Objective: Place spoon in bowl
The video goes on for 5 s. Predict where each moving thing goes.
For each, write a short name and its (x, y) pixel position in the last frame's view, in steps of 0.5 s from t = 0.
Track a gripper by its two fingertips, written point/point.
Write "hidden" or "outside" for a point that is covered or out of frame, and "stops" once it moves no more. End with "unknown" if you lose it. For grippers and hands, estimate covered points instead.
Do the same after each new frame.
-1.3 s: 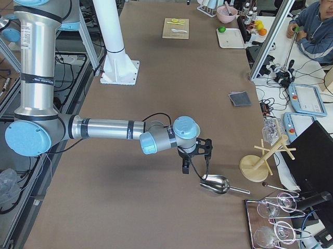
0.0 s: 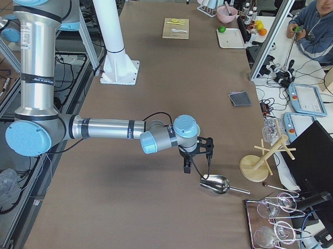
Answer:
light green bowl: hidden hidden (187, 132) (187, 132) (188, 132) (189, 126) (190, 114) (192, 102) (189, 87) (183, 81) (178, 75)
white spoon: (179, 31) (179, 31) (179, 31) (179, 31) (179, 31) (179, 31) (179, 31) (179, 31) (179, 33) (180, 38) (181, 43)
left gripper: (187, 173)/(187, 165) (190, 162)/(189, 154) (192, 151)/(191, 143) (191, 151)/(191, 143) (190, 150)/(190, 143) (190, 142)/(190, 136) (190, 127)/(191, 122) (191, 112)/(191, 109) (186, 96)/(187, 93) (181, 89)/(182, 86) (175, 82)/(176, 79)
right gripper: (188, 5)/(188, 3) (190, 7)/(190, 5) (191, 10)/(191, 7) (191, 16)/(191, 14) (192, 22)/(192, 20) (190, 27)/(190, 24) (187, 29)/(187, 27) (184, 32)/(184, 30) (183, 34)/(183, 33) (183, 39)/(183, 37) (184, 44)/(184, 42)

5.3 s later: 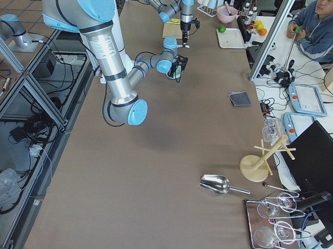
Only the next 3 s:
white spoon: (181, 46) (177, 56) (179, 65) (180, 70) stops
left gripper: (171, 77)/(173, 74) (178, 91)/(179, 86) (182, 106)/(183, 101) (185, 122)/(186, 116) (188, 138)/(188, 132) (190, 146)/(190, 139) (190, 152)/(190, 145)
right gripper: (184, 47)/(184, 45) (182, 54)/(182, 51) (183, 53)/(183, 50) (185, 42)/(185, 39) (186, 19)/(186, 16) (186, 12)/(187, 10) outside

